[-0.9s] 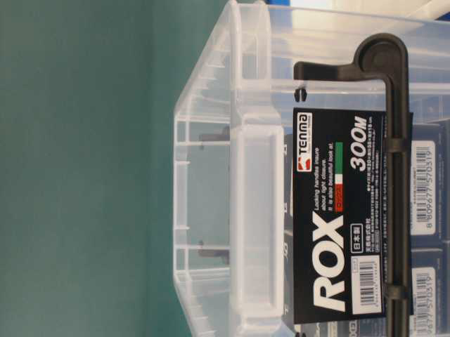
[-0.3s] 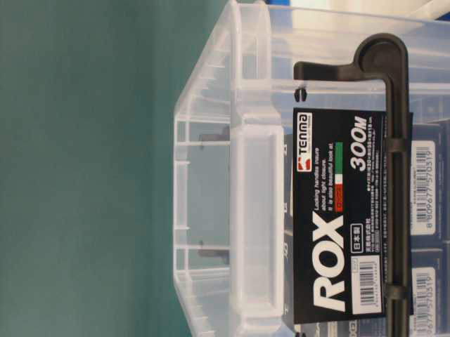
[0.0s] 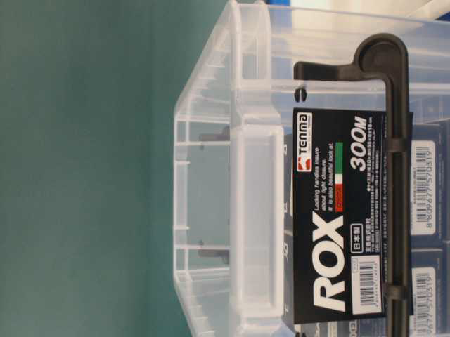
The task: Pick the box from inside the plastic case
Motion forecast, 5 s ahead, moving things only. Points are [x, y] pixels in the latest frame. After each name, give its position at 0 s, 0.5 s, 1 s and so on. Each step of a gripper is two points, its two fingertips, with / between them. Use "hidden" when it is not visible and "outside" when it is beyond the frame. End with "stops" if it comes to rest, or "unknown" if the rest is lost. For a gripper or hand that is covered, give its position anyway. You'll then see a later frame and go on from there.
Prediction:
small black box with white label: hidden hidden hidden hidden hidden hidden hidden hidden [309, 168] [189, 146] [95, 74]
black carton with barcode: [376, 183] [376, 183] [376, 183] [376, 183] [376, 183] [375, 181] [373, 180] [375, 163] [376, 153] stops
black robot gripper: outside [140, 38]/[135, 34] [201, 104]/[194, 103] [259, 149]/[240, 145] [290, 202]/[266, 190] [306, 200]/[280, 188] [323, 199]/[294, 187] [355, 172]/[325, 165] [349, 159]/[325, 154] [211, 133]/[197, 129] [92, 105]/[84, 103]

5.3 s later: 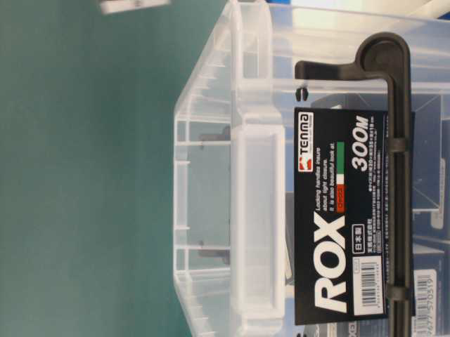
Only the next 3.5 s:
small black box with white label: [128, 0] hidden hidden [319, 1] [321, 4] stops
black robot gripper: outside [290, 0]/[283, 0] [319, 0]/[311, 1] [325, 0]/[315, 13] [293, 1]/[278, 47] [236, 4]/[224, 55] outside outside

